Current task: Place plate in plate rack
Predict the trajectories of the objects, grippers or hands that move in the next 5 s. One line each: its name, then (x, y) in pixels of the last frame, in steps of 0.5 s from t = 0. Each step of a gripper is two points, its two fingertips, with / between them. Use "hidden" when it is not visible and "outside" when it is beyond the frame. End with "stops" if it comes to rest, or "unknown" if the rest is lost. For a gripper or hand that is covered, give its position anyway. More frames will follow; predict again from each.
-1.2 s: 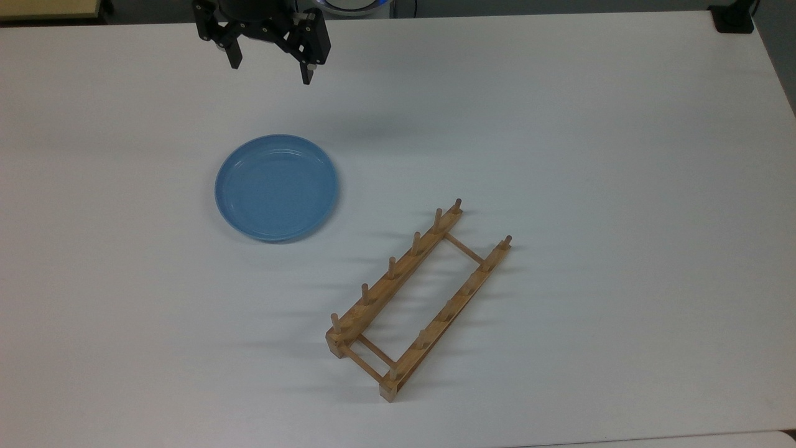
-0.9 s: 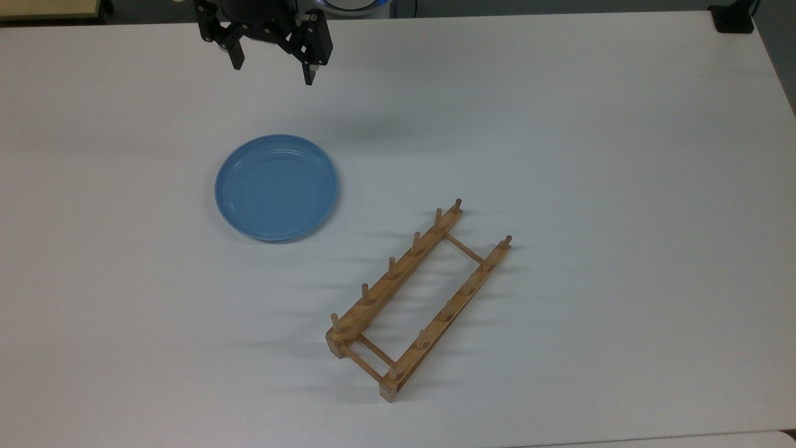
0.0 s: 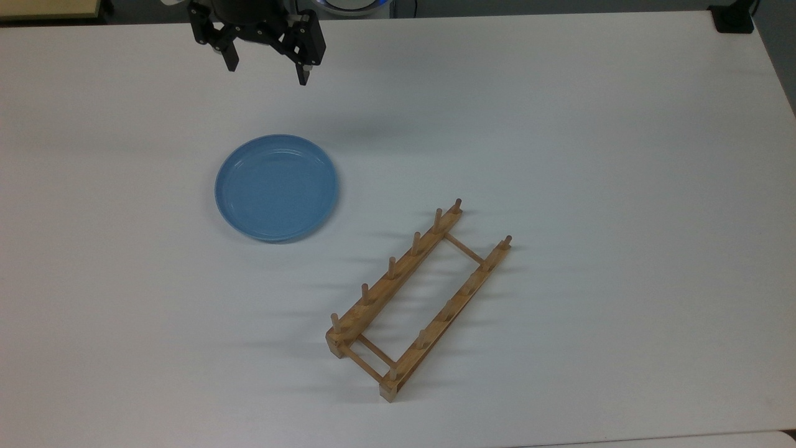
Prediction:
blue plate: (276, 188) (276, 188) (276, 188) (276, 188) (276, 188) (276, 189) (277, 194) (271, 191) (256, 173) (252, 166) (298, 208)
gripper: (237, 68)/(302, 80) (227, 100)/(287, 109) (214, 152)/(269, 158) (212, 179)/(262, 181) (197, 185)/(242, 185) (211, 194)/(234, 194) (219, 195)/(225, 195) (216, 195)/(219, 194) (169, 170)/(172, 170) (168, 153)/(173, 152) (225, 177)/(229, 177)

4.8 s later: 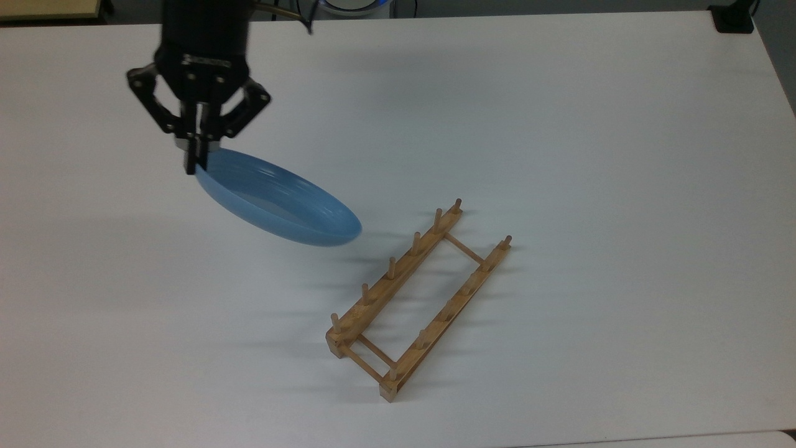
blue plate: (277, 197) (343, 232) (385, 253) (400, 277) (407, 280) (380, 275) stops
gripper: (188, 171)/(193, 171) (280, 186)/(284, 187) (326, 207)/(329, 208) (352, 243)/(355, 244) (369, 250)/(372, 251) (361, 258)/(385, 265) (391, 239)/(450, 262) (407, 229)/(480, 255) (405, 185)/(470, 213) (306, 76)/(372, 93) (264, 54)/(330, 68)

